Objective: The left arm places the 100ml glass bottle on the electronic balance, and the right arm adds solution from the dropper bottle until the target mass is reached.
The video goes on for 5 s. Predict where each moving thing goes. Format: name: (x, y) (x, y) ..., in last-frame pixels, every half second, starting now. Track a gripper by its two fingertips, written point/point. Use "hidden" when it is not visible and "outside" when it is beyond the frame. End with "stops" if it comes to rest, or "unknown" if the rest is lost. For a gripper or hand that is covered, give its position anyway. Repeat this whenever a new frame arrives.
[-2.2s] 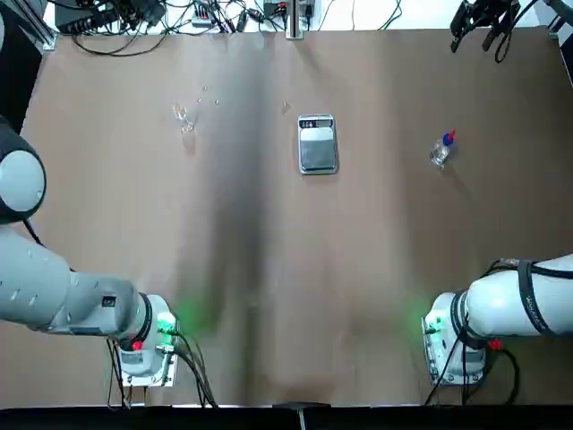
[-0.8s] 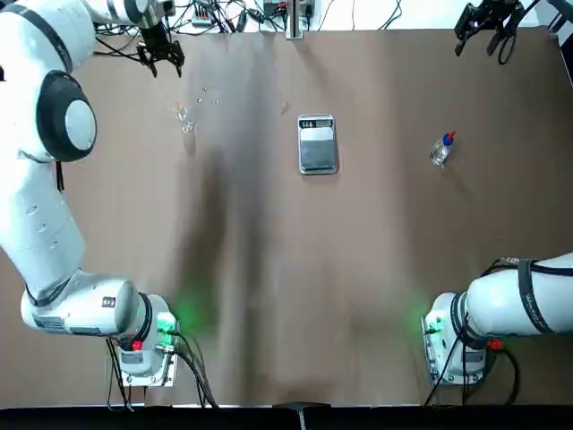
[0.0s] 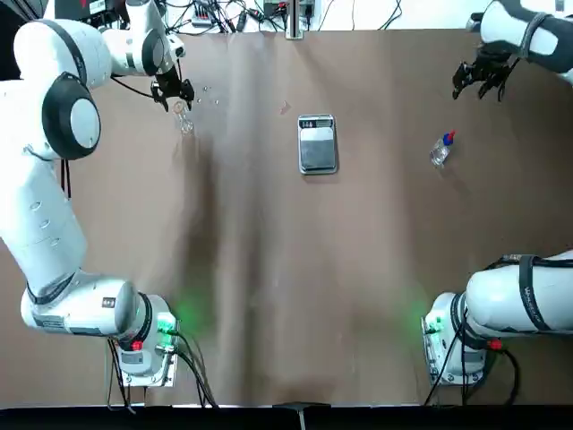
clear glass bottle: (184, 119) (184, 119) (184, 118) (185, 117) (208, 103) (244, 102) (274, 113) (299, 127) (308, 133) (314, 136) (314, 137)
left gripper: (167, 112)/(191, 110) (170, 112)/(189, 110) (172, 111)/(188, 110) (175, 110)/(187, 109) (199, 95)/(211, 95) (236, 97)/(249, 97) (266, 106)/(279, 106) (290, 116)/(303, 115) (300, 122)/(314, 121) (307, 128)/(321, 126) (304, 127)/(327, 126)
right gripper: (454, 99)/(480, 98) (451, 110)/(473, 109) (448, 121)/(467, 121) (446, 132)/(461, 132) (446, 135)/(459, 135) (447, 136)/(457, 136) stops

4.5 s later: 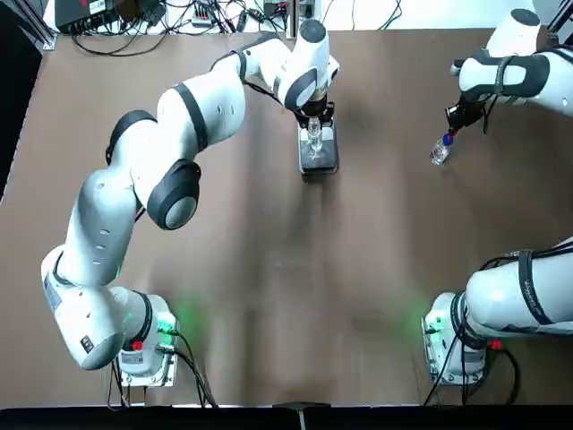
dropper with red bulb: (446, 143) (446, 143) (446, 143) (446, 143) (446, 143) (446, 143) (449, 139) (451, 134) (453, 130) (455, 125) (457, 119)
left gripper: (307, 128)/(321, 126) (304, 127)/(327, 126) (302, 117)/(329, 114) (291, 88)/(319, 82) outside outside outside outside outside outside outside
right gripper: (449, 135)/(454, 136) (449, 135)/(454, 136) (449, 135)/(454, 136) (449, 135)/(454, 136) (449, 135)/(454, 136) (449, 135)/(454, 136) (451, 130)/(456, 131) (453, 125)/(458, 126) (455, 121)/(459, 122) (456, 116)/(461, 117) (459, 110)/(463, 111)

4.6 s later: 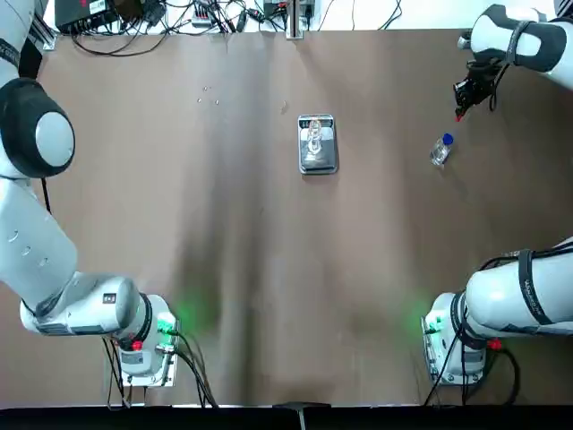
dropper with red bulb: (455, 125) (457, 118) (459, 112) (460, 105) (450, 96) (441, 90) (433, 85) (418, 81) (398, 79) (377, 77) (358, 79)
right gripper: (457, 116)/(461, 116) (459, 109)/(464, 110) (462, 102)/(466, 103) (463, 95)/(468, 96) (454, 85)/(459, 86) (446, 78)/(451, 79) (437, 73)/(443, 75) (422, 69)/(427, 71) (402, 67)/(407, 69) (382, 66)/(387, 67) (362, 68)/(368, 70)

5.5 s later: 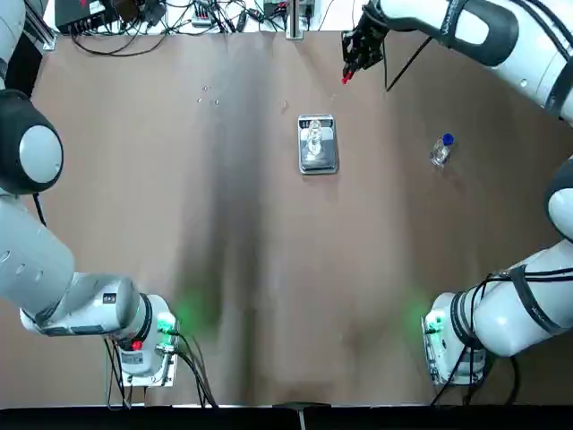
dropper with red bulb: (340, 87) (334, 92) (328, 98) (325, 104) (323, 108) (323, 111) (323, 111) (323, 111) (323, 111) (323, 110) (345, 101)
right gripper: (345, 76)/(350, 78) (338, 82)/(343, 84) (330, 89)/(336, 90) (327, 95)/(332, 96) (325, 99)/(331, 100) (326, 102)/(331, 103) (326, 102)/(331, 103) (326, 102)/(331, 103) (326, 102)/(331, 103) (327, 102)/(331, 103) (349, 92)/(353, 93)

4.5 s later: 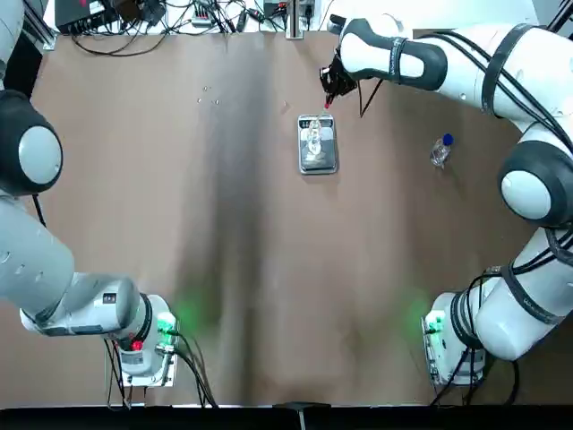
dropper with red bulb: (323, 110) (346, 100) (369, 90) (397, 82) (436, 84) (453, 93) (459, 102) (464, 106) (462, 115) (459, 124) (458, 125)
right gripper: (327, 102)/(331, 103) (350, 91)/(355, 92) (373, 80)/(378, 81) (401, 71)/(406, 73) (440, 73)/(444, 75) (456, 83)/(461, 85) (463, 92)/(467, 94) (468, 96)/(472, 97) (466, 105)/(470, 106) (464, 114)/(468, 115) (462, 115)/(467, 116)

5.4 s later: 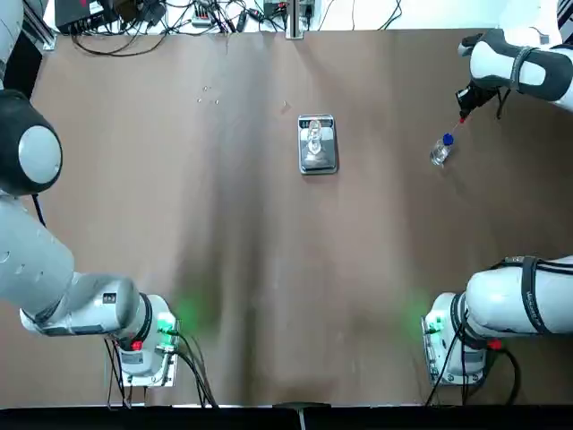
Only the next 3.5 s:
dropper with red bulb: (457, 126) (455, 130) (452, 134) (449, 139) (446, 143) stops
right gripper: (461, 116)/(466, 117) (457, 120)/(462, 121) (454, 125)/(459, 125) (450, 124)/(466, 121) (447, 122)/(472, 116) (453, 99)/(480, 91) (468, 62)/(498, 53) (479, 47)/(511, 38)

